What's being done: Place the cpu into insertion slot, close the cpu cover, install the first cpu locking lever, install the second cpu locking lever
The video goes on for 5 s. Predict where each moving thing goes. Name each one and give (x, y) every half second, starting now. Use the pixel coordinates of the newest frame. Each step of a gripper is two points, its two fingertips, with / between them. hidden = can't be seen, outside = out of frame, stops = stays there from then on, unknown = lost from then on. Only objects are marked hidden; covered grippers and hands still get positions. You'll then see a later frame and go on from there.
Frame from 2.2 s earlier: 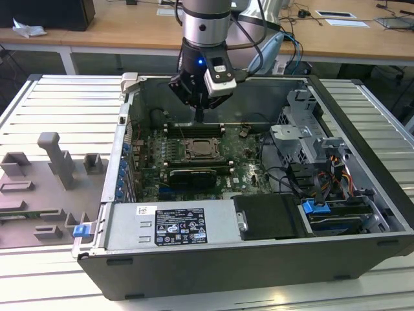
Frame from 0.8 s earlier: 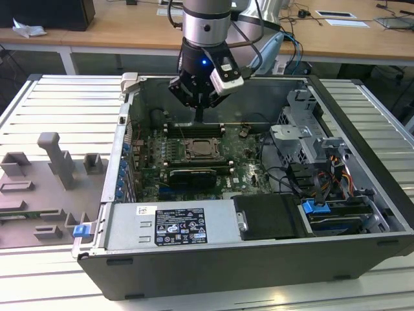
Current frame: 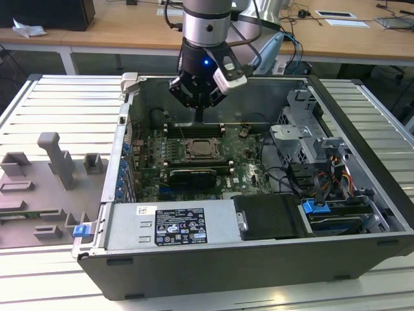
gripper: (199, 122)/(198, 122) (198, 122)/(198, 122) (198, 122)/(198, 122) (195, 124)/(195, 124) (193, 124)/(193, 124) (190, 124)/(190, 124) (188, 125)/(188, 125) (184, 126)/(184, 126) (177, 128)/(176, 128) (173, 130)/(173, 130) (172, 128)/(172, 128)

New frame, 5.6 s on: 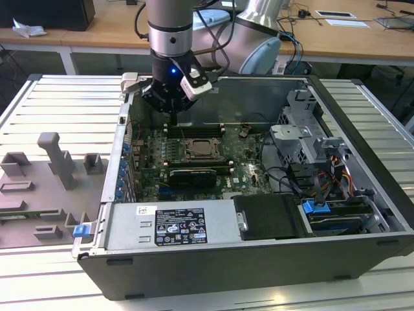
first metal cpu locking lever: (182, 132) (187, 132) (191, 132) (195, 133) (198, 133) stops
gripper: (173, 125)/(173, 125) (178, 126)/(178, 126) (189, 127)/(189, 127) (198, 127)/(198, 127) (199, 126)/(199, 126) (200, 129)/(199, 129) (200, 130)/(200, 130) (200, 130)/(200, 130) (200, 130)/(200, 130) (201, 130)/(201, 130) (204, 132)/(204, 132)

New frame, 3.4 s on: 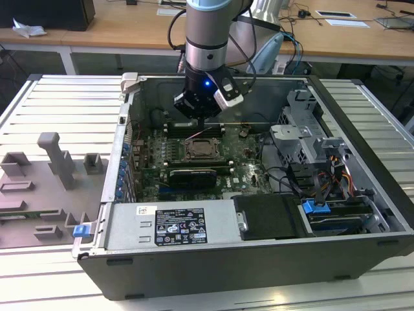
second metal cpu locking lever: (215, 147) (215, 147) (215, 147) (214, 147) (214, 147) (209, 149) (204, 151) stops
gripper: (200, 130)/(200, 130) (200, 130)/(200, 130) (200, 130)/(200, 130) (203, 131)/(203, 131) (206, 133)/(206, 133) (206, 135)/(206, 135) (206, 136)/(206, 136) stops

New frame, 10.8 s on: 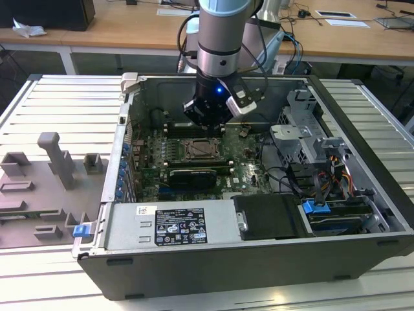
gripper: (209, 137)/(209, 137) (209, 138)/(209, 138) (209, 140)/(209, 140) (209, 140)/(209, 140) (210, 138)/(210, 138) (210, 137)/(210, 137) (210, 138)/(210, 138) (211, 142)/(210, 142) (211, 146)/(211, 146) stops

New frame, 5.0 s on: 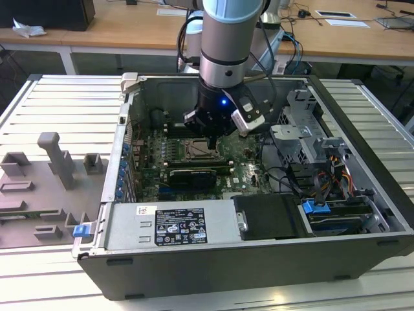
gripper: (212, 149)/(211, 149) (212, 149)/(211, 149) (212, 150)/(211, 150) (211, 151)/(210, 151) (209, 151)/(209, 151) (206, 151)/(206, 151) (199, 152)/(198, 152) (195, 155)/(195, 155) (193, 157)/(193, 157) stops

